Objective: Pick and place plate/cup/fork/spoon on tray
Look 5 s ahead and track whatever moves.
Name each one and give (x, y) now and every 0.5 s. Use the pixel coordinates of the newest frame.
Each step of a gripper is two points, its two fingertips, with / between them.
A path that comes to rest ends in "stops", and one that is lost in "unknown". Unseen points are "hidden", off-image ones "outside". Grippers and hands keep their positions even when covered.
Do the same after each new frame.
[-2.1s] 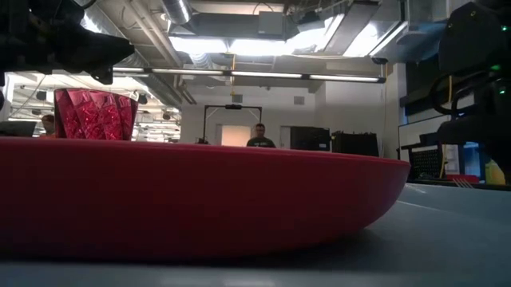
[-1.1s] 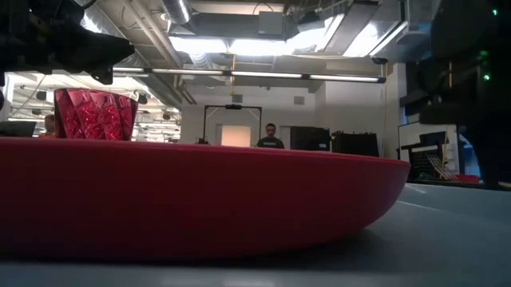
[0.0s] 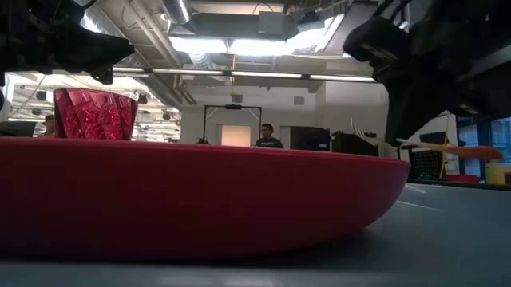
fork with orange handle: (433, 146) (441, 175) (449, 204) (454, 221) stops
spoon with orange handle: hidden hidden hidden hidden hidden hidden hidden (464, 174) (432, 154) (431, 164) (451, 177)
robot's right gripper: (366, 148)/(368, 149) (385, 177)/(389, 178) (385, 181)/(394, 184) (411, 186)/(423, 188) (437, 195)/(450, 195) (438, 200)/(451, 201) (441, 212)/(452, 212) (427, 189)/(430, 190) (354, 139)/(356, 140) (371, 165)/(374, 166) (388, 183)/(391, 184)

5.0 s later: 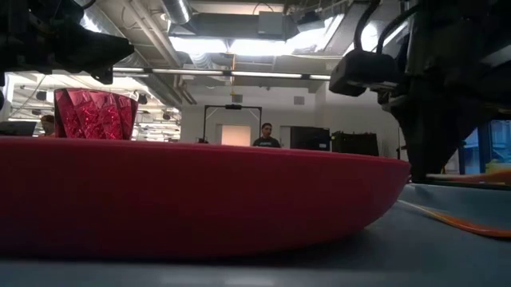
spoon with orange handle: (451, 177) (449, 196) (438, 199) (452, 186) (455, 201) (455, 212) stops
robot's right gripper: (388, 183)/(391, 184) (373, 198)/(376, 198) (356, 200)/(360, 201) (377, 181)/(380, 182) (376, 203)/(381, 204) (376, 202)/(384, 204) (379, 190)/(386, 191) (307, 33)/(311, 36) (273, 36)/(270, 42) (329, 16)/(324, 22) (411, 54)/(404, 58)

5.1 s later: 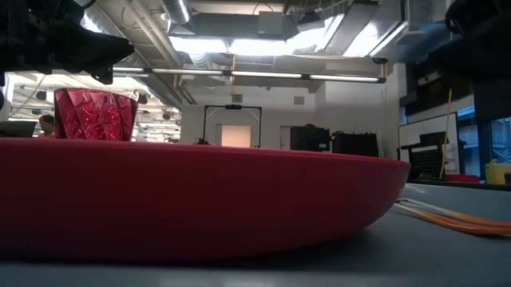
robot's left gripper: (131, 48)/(128, 45) (132, 48)/(128, 45) (132, 48)/(128, 45) (132, 48)/(128, 45) (132, 53)/(128, 50) (133, 74)/(130, 71) stops
robot's right gripper: (413, 64)/(407, 67) (405, 72)/(400, 74) (399, 87)/(395, 88) stops

